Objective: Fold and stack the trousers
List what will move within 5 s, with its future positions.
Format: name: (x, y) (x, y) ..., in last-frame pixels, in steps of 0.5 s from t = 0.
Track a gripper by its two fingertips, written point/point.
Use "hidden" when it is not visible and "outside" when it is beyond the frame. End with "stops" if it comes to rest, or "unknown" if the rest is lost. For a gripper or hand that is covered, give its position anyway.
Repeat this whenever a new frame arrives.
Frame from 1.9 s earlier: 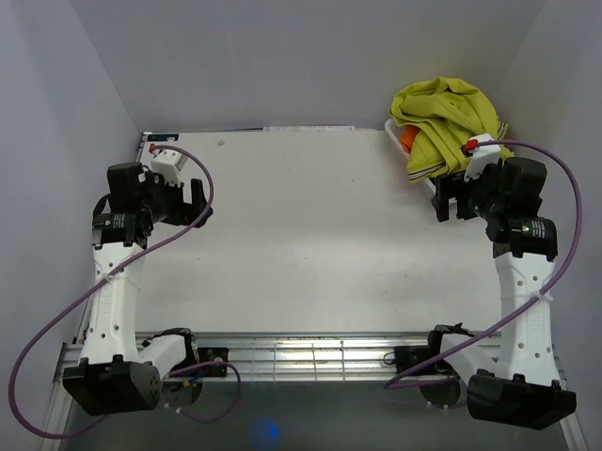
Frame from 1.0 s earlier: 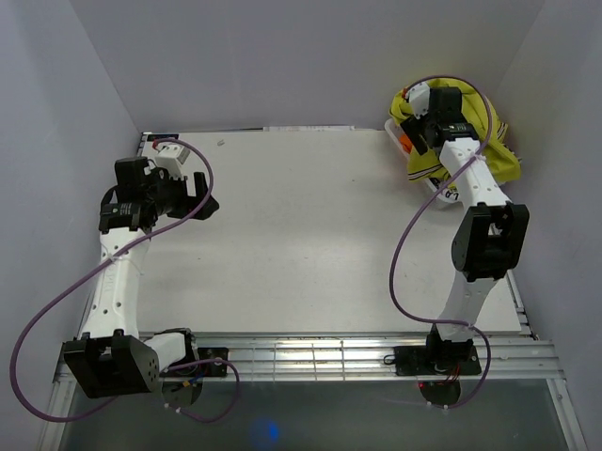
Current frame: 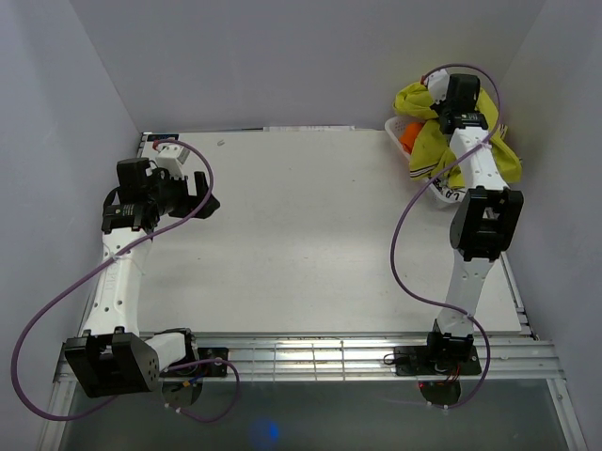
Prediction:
yellow-green trousers: (455, 134) (445, 123) (397, 123) (280, 149) (230, 183) (292, 226) (313, 238) (312, 239) (307, 236) (309, 232) (307, 227)
robot's left gripper: (192, 200)/(219, 203) (185, 196)/(213, 195) (145, 174)/(170, 164) (135, 177)/(155, 164) (139, 182)/(161, 175) (165, 211)/(186, 217) (238, 252)/(250, 273) (221, 244)/(228, 250) (170, 213)/(191, 226) (186, 258)/(202, 276) (165, 265)/(180, 277)
robot's right gripper: (464, 116)/(465, 114) (480, 55)/(482, 54) (350, 43)/(352, 41) (215, 29)/(217, 27) (414, 42)/(416, 42) (392, 185)/(394, 185) (402, 196)/(403, 195) (410, 237)/(410, 236) (398, 254)/(413, 229) (408, 253)/(420, 229) (423, 273)/(436, 254)

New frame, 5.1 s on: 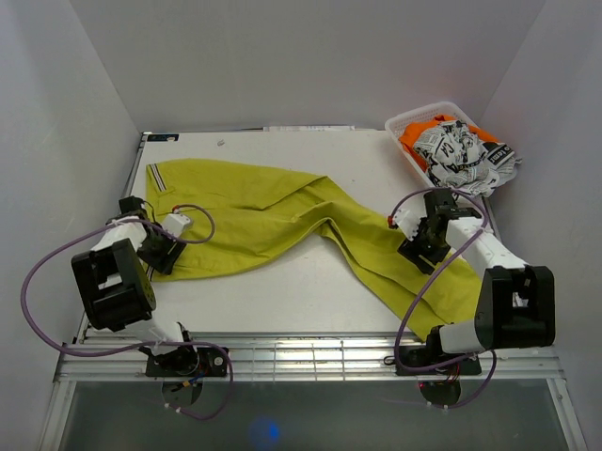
yellow-green trousers: (306, 225) (306, 225) (306, 225) (303, 224) (289, 219) (276, 223) (276, 225) (277, 225) (277, 225) (278, 222) (281, 212)
robot's left gripper: (153, 261)/(168, 272) (144, 237)/(163, 254) (170, 261)/(184, 275) (173, 265)/(179, 270) (166, 245)/(166, 245) (143, 233)/(143, 233) (146, 233)/(157, 240) (220, 236)/(226, 250) (230, 266)/(234, 276) (227, 276)/(227, 276) (233, 243)/(239, 255)
robot's right gripper: (423, 271)/(436, 253) (424, 259)/(436, 241) (417, 301)/(425, 286) (426, 274)/(426, 274) (393, 254)/(393, 254) (373, 314)/(373, 314) (381, 265)/(385, 249) (405, 288)/(414, 278) (410, 280)/(411, 279) (415, 251)/(415, 251) (425, 215)/(425, 215)

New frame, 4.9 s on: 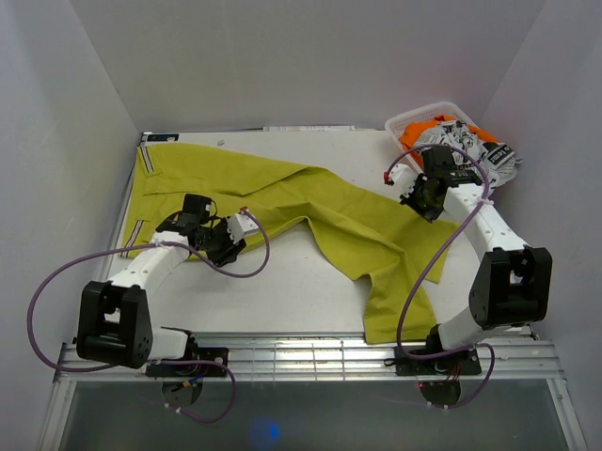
yellow-green trousers: (280, 212) (282, 211) (278, 230) stops
white plastic basket: (444, 153) (444, 153) (444, 153) (444, 153) (444, 153) (437, 152) (425, 142) (419, 135) stops
orange garment: (440, 140) (440, 140) (440, 140) (440, 140) (440, 140) (431, 139) (414, 131) (404, 126) stops
black-and-white newsprint garment: (465, 161) (465, 161) (465, 161) (465, 161) (465, 161) (462, 159) (451, 138) (445, 125) stops
robot's left gripper: (230, 248)/(236, 260) (238, 261)/(238, 261) (213, 285)/(213, 285) (204, 229)/(213, 242) (209, 210)/(220, 217) (206, 208)/(218, 215) (195, 213)/(205, 215) (194, 212)/(206, 215) (191, 211)/(204, 213) (189, 229)/(203, 231) (189, 253)/(195, 255)
robot's right gripper: (425, 216)/(425, 216) (429, 189)/(429, 189) (434, 164)/(434, 164) (422, 220)/(432, 198) (413, 186)/(425, 174) (423, 179)/(424, 177) (431, 173)/(432, 170) (443, 172)/(455, 146) (430, 267)/(440, 248) (432, 264)/(433, 261) (453, 196)/(453, 196)

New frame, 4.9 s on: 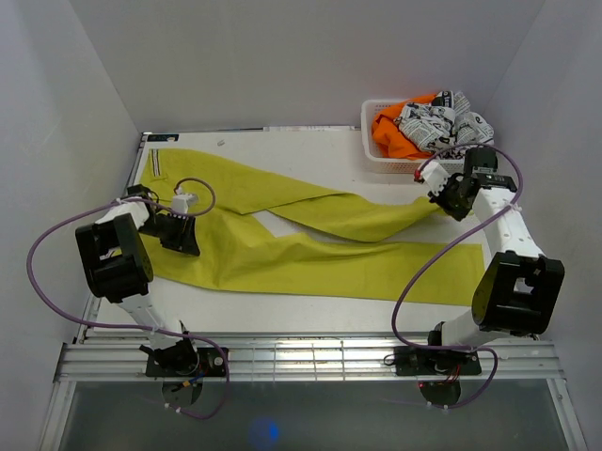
yellow-green trousers: (280, 233) (280, 233) (280, 234) (280, 234) (280, 234) (280, 233) (277, 229) (277, 239) (275, 245) stops
robot's left gripper: (190, 252)/(198, 254) (197, 204)/(209, 214) (266, 199)/(276, 210) (294, 190)/(305, 206) (307, 188)/(315, 202) (309, 190)/(309, 190) (283, 177)/(283, 177) (277, 211)/(277, 211) (262, 247)/(262, 247) (261, 247)/(261, 248) (251, 233)/(257, 246)
robot's right gripper: (448, 212)/(448, 212) (451, 211)/(451, 211) (450, 223)/(450, 223) (445, 232)/(445, 232) (442, 234)/(442, 234) (441, 234)/(441, 234) (444, 201)/(444, 201) (448, 228)/(449, 227) (453, 202)/(461, 193) (417, 231)/(427, 216) (437, 222)/(437, 222)

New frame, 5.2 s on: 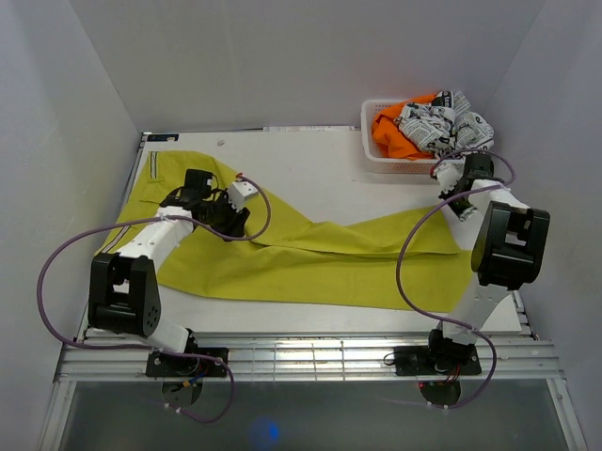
yellow-green trousers: (275, 246) (275, 246) (275, 246) (279, 242) (287, 236) (289, 236) (299, 237) (306, 241) (306, 244) (303, 253) (299, 264)
robot's left gripper: (236, 224)/(245, 235) (225, 242)/(239, 254) (227, 243)/(241, 255) (222, 243)/(238, 254) (215, 241)/(232, 250) (184, 215)/(206, 219) (164, 234)/(187, 239) (168, 258)/(190, 263) (169, 200)/(188, 203) (165, 211)/(181, 217) (152, 191)/(170, 201)
robot's right gripper: (462, 216)/(462, 216) (443, 214)/(465, 199) (406, 224)/(421, 205) (428, 213)/(428, 213) (454, 201)/(471, 191) (423, 255)/(433, 244) (450, 283)/(459, 272) (462, 256)/(474, 244) (422, 206)/(430, 198) (431, 229)/(435, 224) (427, 217)/(439, 198)

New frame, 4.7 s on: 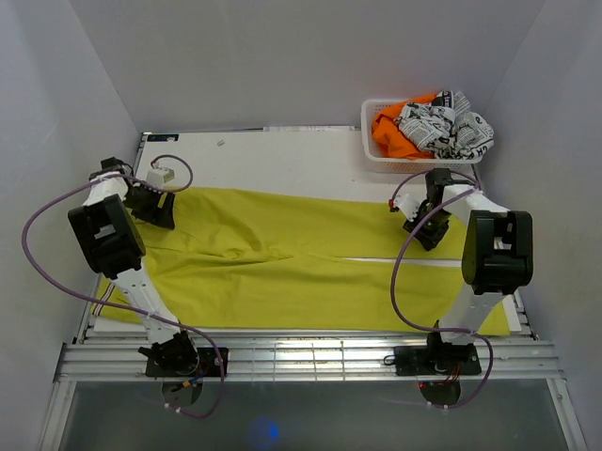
yellow-green trousers: (299, 264) (299, 265) (299, 265) (299, 265) (299, 264) (300, 263) (298, 276) (295, 288) stops
robot's left gripper: (158, 219)/(175, 226) (139, 150)/(159, 164) (157, 177)/(171, 190) (153, 182)/(167, 195) (161, 190)/(163, 192) (162, 193)/(162, 193) (149, 201)/(149, 201) (129, 244)/(146, 261) (133, 242)/(148, 262) (137, 240)/(146, 253) (119, 228)/(119, 228)
robot's right gripper: (427, 249)/(431, 242) (442, 197)/(454, 181) (432, 212)/(439, 197) (434, 215)/(435, 212) (435, 213)/(435, 213) (442, 200)/(442, 200) (451, 232)/(451, 232) (453, 273)/(453, 273) (454, 263)/(454, 263) (456, 256)/(456, 256) (471, 231)/(471, 231)

